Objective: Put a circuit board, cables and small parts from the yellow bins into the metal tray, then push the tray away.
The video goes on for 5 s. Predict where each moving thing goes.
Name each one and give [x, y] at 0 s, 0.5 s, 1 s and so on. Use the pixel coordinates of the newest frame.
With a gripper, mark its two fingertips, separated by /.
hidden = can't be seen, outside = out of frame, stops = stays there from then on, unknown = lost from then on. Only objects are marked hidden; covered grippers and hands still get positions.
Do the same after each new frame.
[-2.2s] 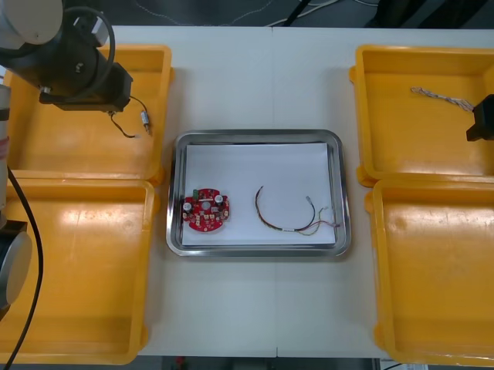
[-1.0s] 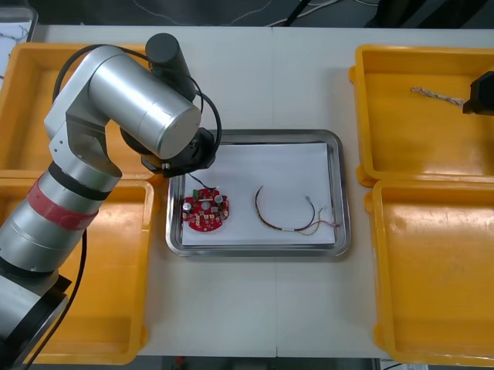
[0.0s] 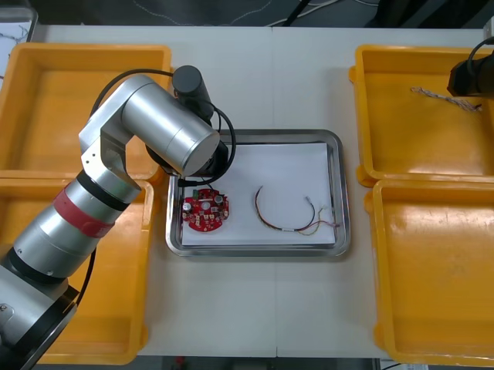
robot's left gripper: [208, 167]/[200, 167] [205, 166]/[197, 166] [205, 166]/[197, 166] [209, 167]/[193, 166] [207, 165]/[186, 166] [188, 145]/[165, 149] [154, 116]/[131, 124] [125, 119]/[103, 124] [127, 112]/[106, 118] [140, 110]/[120, 116] [138, 98]/[118, 103]
robot's right gripper: [452, 83]/[477, 84] [450, 90]/[474, 90] [443, 95]/[467, 93] [434, 97]/[457, 97] [434, 96]/[442, 96] [433, 98]/[433, 98] [427, 101]/[428, 101] [430, 91]/[453, 86] [454, 92]/[479, 88] [459, 103]/[484, 100] [456, 110]/[479, 111]

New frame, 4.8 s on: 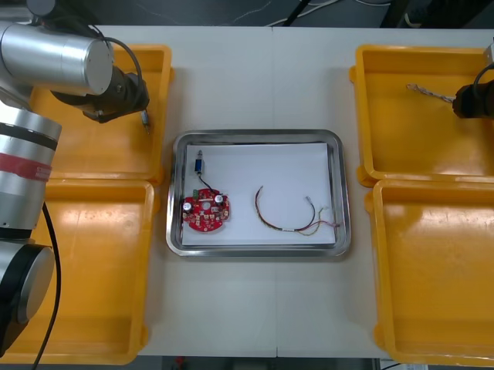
silver solenoid with black lead: [142, 113] [142, 113] [142, 113] [142, 113] [142, 114] [136, 114] [119, 112] [102, 116] [90, 121] stops
bundled white cable: [443, 97] [443, 97] [443, 97] [443, 97] [446, 97] [444, 97] [439, 98] [441, 96] [445, 111] [445, 129] [444, 141]
robot's left gripper: [141, 105]/[122, 110] [138, 88]/[119, 94] [136, 87]/[117, 93] [131, 88]/[115, 94] [124, 91]/[123, 91] [119, 92]/[118, 93] [98, 91]/[97, 92] [76, 99]/[75, 100] [71, 100]/[59, 104] [73, 106]/[57, 110] [70, 102]/[52, 110]
robot's right gripper: [455, 104]/[479, 104] [457, 110]/[480, 111] [457, 103]/[479, 106] [452, 94]/[475, 97] [456, 99]/[468, 101] [460, 100]/[460, 100] [452, 104]/[452, 104] [453, 99]/[453, 99] [455, 111]/[455, 111] [453, 130]/[454, 130] [446, 145]/[455, 145]

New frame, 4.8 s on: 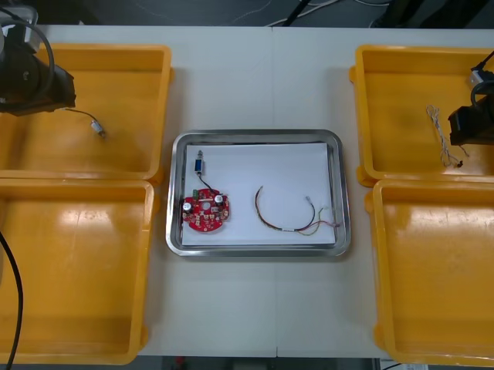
bundled white cable: [445, 140] [444, 141] [444, 141] [444, 141] [444, 141] [444, 141] [444, 141] [445, 135] [446, 128] [450, 120] [456, 113]
robot's left gripper: [72, 104]/[54, 107] [62, 102]/[47, 114] [76, 98]/[59, 112] [90, 106]/[74, 120] [100, 120]/[84, 133] [106, 125]/[89, 138] [104, 132]/[91, 143] [100, 135]/[96, 139] [96, 129]/[90, 133] [103, 134]/[96, 136] [105, 129]/[98, 130]
robot's right gripper: [453, 143]/[453, 143] [437, 139]/[459, 139] [434, 125]/[457, 124] [438, 126]/[461, 124] [434, 135]/[457, 133] [428, 135]/[450, 132] [430, 134]/[447, 132] [438, 133]/[439, 133] [436, 124]/[437, 124] [445, 110]/[445, 110] [452, 101]/[452, 101]

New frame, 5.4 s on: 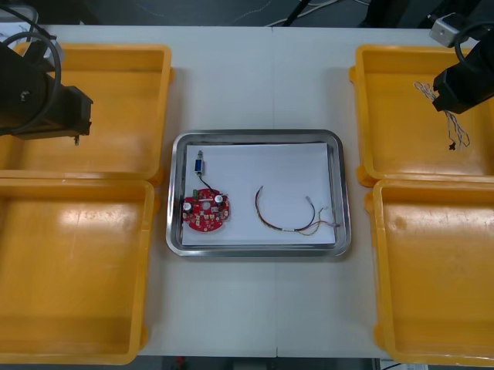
bundled white cable: [445, 114] [428, 113] [368, 127] [336, 139] [318, 151] [307, 158] [296, 165] stops
robot's right gripper: [436, 108]/[437, 107] [415, 109]/[415, 109] [358, 126]/[359, 126] [328, 138]/[328, 138] [310, 154]/[310, 154] [278, 169]/[278, 168] [283, 166]/[283, 165] [284, 171]/[285, 160] [286, 179]/[288, 156] [302, 160]/[306, 136] [328, 125]/[342, 103]

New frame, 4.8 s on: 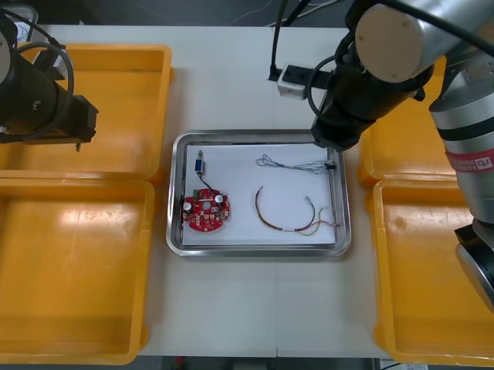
silver solenoid with black lead: [76, 126] [77, 126] [118, 126] [155, 125] [172, 135] [188, 137] [204, 137] [210, 139] [209, 144] [209, 149] [215, 155]
robot's left gripper: [87, 138]/[79, 139] [89, 139]/[81, 140] [122, 143]/[114, 143] [163, 136]/[156, 137] [184, 148]/[177, 148] [201, 152]/[194, 153] [216, 148]/[209, 149] [218, 148]/[212, 149] [216, 152]/[210, 153] [218, 162]/[211, 162] [222, 168]/[216, 168]
robot's right gripper: [318, 144]/[328, 120] [351, 114]/[371, 96] [400, 110]/[427, 105] [441, 134]/[471, 136] [468, 164]/outside [477, 192]/outside [475, 198]/outside stops

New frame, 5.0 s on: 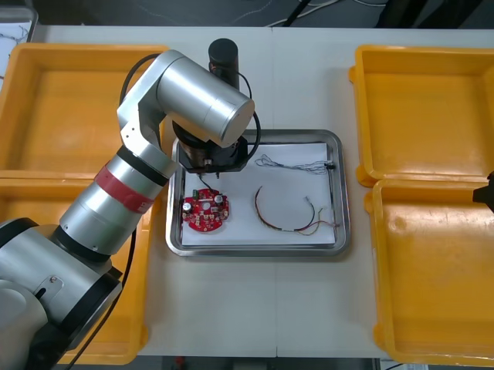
robot's left gripper: [222, 168]/[216, 168] [221, 172]/[214, 173] [219, 172]/[213, 172] [222, 172]/[210, 173] [223, 172]/[208, 173] [222, 167]/[206, 169] [201, 138]/[183, 141] [133, 126]/[112, 127] [75, 137]/[53, 138] [53, 144]/[31, 145] [59, 150]/[37, 150]
robot's right gripper: [475, 198]/outside [475, 198]/outside [475, 198]/outside [475, 198]/outside [475, 198]/outside [475, 198]/outside [475, 198]/outside [471, 194]/outside [440, 199]/[469, 197] [390, 201]/[415, 192] [352, 220]/[373, 202]

